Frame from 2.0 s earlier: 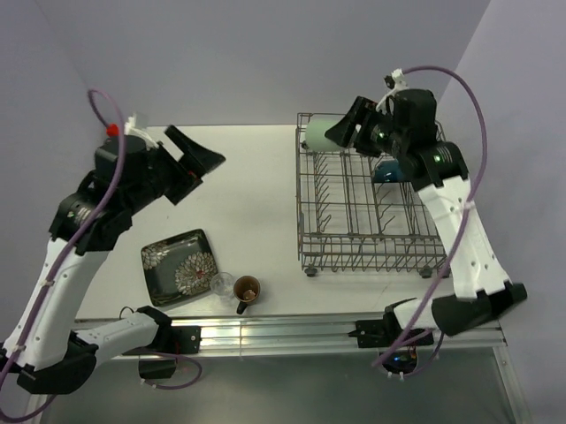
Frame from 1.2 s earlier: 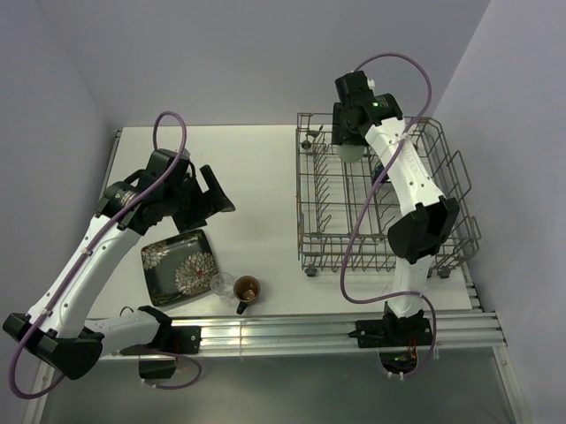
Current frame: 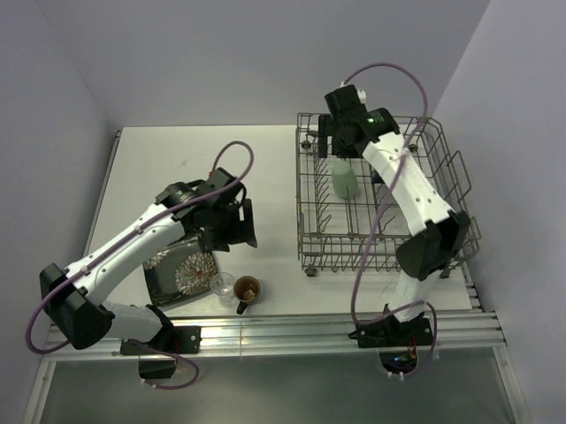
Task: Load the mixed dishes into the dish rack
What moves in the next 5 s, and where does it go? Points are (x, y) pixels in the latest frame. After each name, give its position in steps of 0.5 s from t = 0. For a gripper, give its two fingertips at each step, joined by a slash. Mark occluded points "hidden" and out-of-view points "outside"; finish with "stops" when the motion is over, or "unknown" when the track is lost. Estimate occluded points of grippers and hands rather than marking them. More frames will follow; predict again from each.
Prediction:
dark brown mug: (247, 291) (247, 291) (247, 291) (242, 298) (242, 298) (243, 298) (247, 297) (263, 275) (269, 208) (293, 199) (291, 200)
robot's left gripper: (229, 249)/(255, 244) (234, 274)/(249, 274) (241, 272)/(257, 276) (235, 276)/(255, 281) (246, 269)/(269, 273) (247, 294)/(271, 299) (255, 304)/(264, 306) (271, 281)/(274, 281) (281, 203)/(282, 203) (305, 198)/(306, 198) (297, 201)/(297, 201)
robot's right gripper: (328, 155)/(361, 155) (339, 171)/(373, 175) (352, 182)/(386, 185) (359, 192)/(393, 195) (360, 196)/(394, 198) (359, 201)/(393, 202) (362, 203)/(396, 203) (359, 203)/(392, 203) (313, 209)/(328, 205) (316, 210)/(313, 203) (313, 191)/(312, 198)

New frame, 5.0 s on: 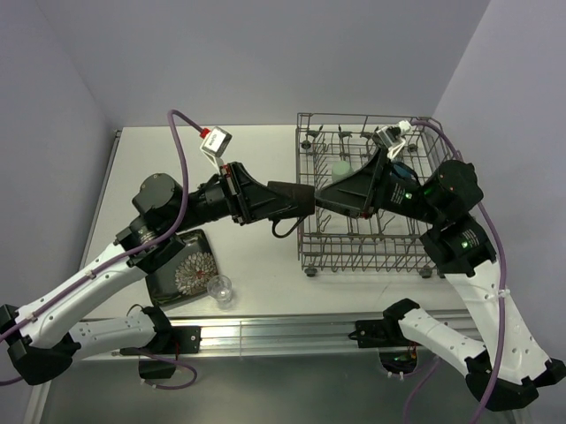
dark brown mug: (290, 201) (291, 193) (287, 185) (294, 183) (300, 184) (301, 181) (331, 172) (363, 203) (360, 214) (355, 221) (349, 221)
robot's left gripper: (297, 201)/(297, 201) (298, 195)/(298, 197) (294, 188)/(294, 190) (300, 187)/(300, 189) (307, 188)/(307, 190) (296, 173)/(303, 187) (199, 198)/(227, 179) (215, 229)/(245, 215) (213, 240)/(241, 224) (214, 245)/(242, 227) (208, 276)/(236, 256)
robot's right gripper: (313, 190)/(312, 198) (318, 175)/(311, 192) (313, 181)/(310, 198) (314, 175)/(305, 195) (311, 174)/(304, 190) (305, 177)/(303, 191) (333, 164)/(343, 177) (358, 197)/(378, 204) (354, 207)/(374, 212) (348, 215)/(368, 219) (339, 215)/(366, 219)

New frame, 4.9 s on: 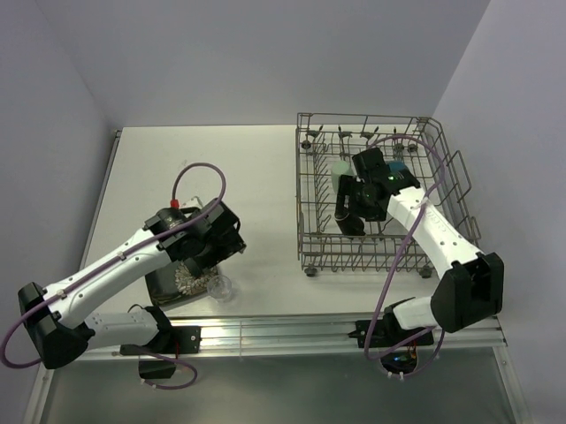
clear drinking glass: (220, 289) (220, 289) (220, 289) (233, 262) (260, 195) (282, 201) (288, 188) (288, 192) (289, 195) (287, 189) (325, 185)
robot's left gripper: (210, 270)/(240, 251) (203, 294)/(229, 274) (217, 285)/(243, 268) (233, 282)/(233, 281) (268, 189)/(269, 188) (282, 194)/(282, 193) (285, 180)/(285, 180) (283, 185)/(283, 185) (284, 188)/(284, 187) (261, 202)/(262, 176) (222, 255)/(234, 225)
robot's right gripper: (339, 215)/(366, 219) (344, 204)/(372, 208) (350, 206)/(379, 211) (354, 210)/(383, 214) (318, 211)/(339, 216) (299, 202)/(305, 211) (296, 194)/(299, 206) (295, 184)/(295, 198) (294, 183)/(294, 195) (291, 178)/(296, 185) (326, 170)/(342, 175)

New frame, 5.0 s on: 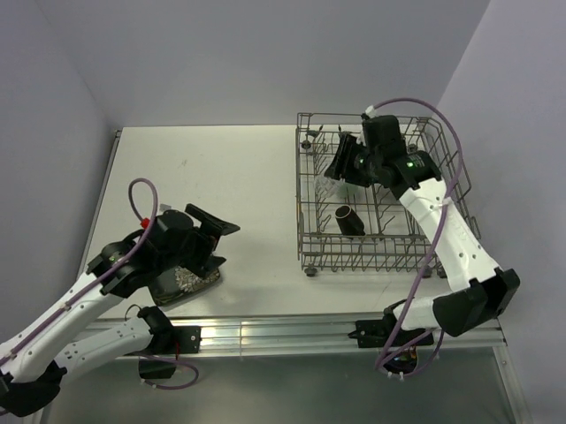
clear drinking glass: (328, 185) (333, 193) (325, 201) stops
black square floral plate: (180, 266) (180, 266) (180, 266) (180, 266) (180, 266) (180, 266) (179, 266) (175, 267) (179, 252) (213, 222) (224, 209)
robot's left gripper: (224, 257)/(236, 227) (228, 261)/(244, 232) (227, 265)/(242, 235) (216, 272)/(237, 246) (195, 224)/(225, 213) (179, 232)/(206, 232) (186, 242)/(211, 244) (193, 250)/(202, 250) (196, 245)/(196, 245) (234, 190)/(234, 190) (235, 174)/(235, 174)
robot's right gripper: (327, 174)/(342, 178) (330, 187)/(346, 189) (318, 189)/(340, 192) (320, 182)/(349, 185) (332, 193)/(361, 195) (334, 197)/(363, 199) (335, 202)/(365, 203) (336, 204)/(365, 204) (338, 204)/(367, 204) (325, 206)/(352, 204) (302, 216)/(328, 205)

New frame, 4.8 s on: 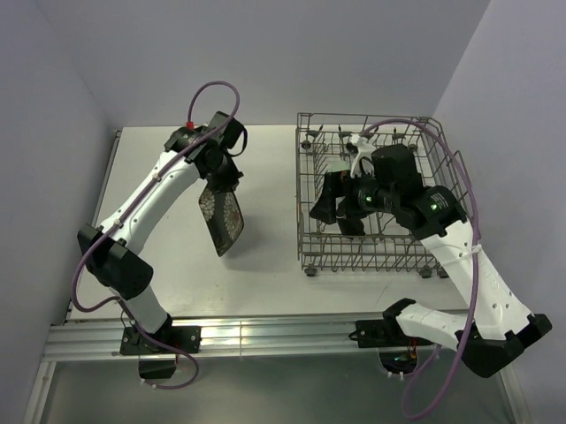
black square floral plate: (221, 216) (229, 194) (240, 192) (236, 165) (234, 137) (235, 113) (238, 109) (238, 112) (252, 98) (282, 95) (363, 124)
robot's left gripper: (233, 188)/(233, 188) (230, 164)/(230, 164) (232, 165)/(232, 165) (223, 147)/(223, 147) (213, 114)/(213, 114) (206, 93)/(206, 93) (206, 91)/(206, 91) (206, 99)/(206, 99) (212, 127)/(203, 104) (208, 156)/(211, 126) (206, 173)/(219, 146)
robot's right gripper: (311, 213)/(337, 207) (285, 223)/(308, 203) (265, 220)/(292, 196) (285, 183)/(306, 194) (292, 147)/(283, 179) (289, 125)/(269, 158) (263, 113)/(246, 142) (246, 105)/(244, 108) (250, 88)/(249, 93) (264, 98)/(265, 102) (351, 110)/(352, 115)

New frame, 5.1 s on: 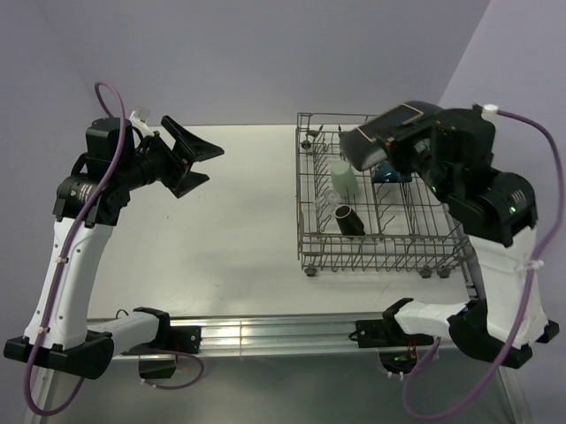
black square floral plate: (391, 134) (408, 186) (408, 205) (408, 204) (408, 207) (405, 215) (406, 213) (410, 197) (410, 192) (408, 206) (407, 210)
robot's left gripper: (207, 176)/(221, 150) (214, 178)/(228, 152) (214, 182)/(229, 156) (216, 182)/(231, 157) (217, 183)/(232, 158) (216, 184)/(232, 158) (217, 186)/(233, 161) stops
robot's right gripper: (378, 130)/(379, 135) (409, 186)/(411, 191) (399, 203)/(401, 207) (405, 197)/(405, 201) (404, 198)/(405, 202) (401, 206)/(401, 210) (403, 202)/(403, 206) (408, 185)/(408, 189) (408, 180)/(408, 185) (405, 196)/(405, 200) (404, 200)/(403, 204)

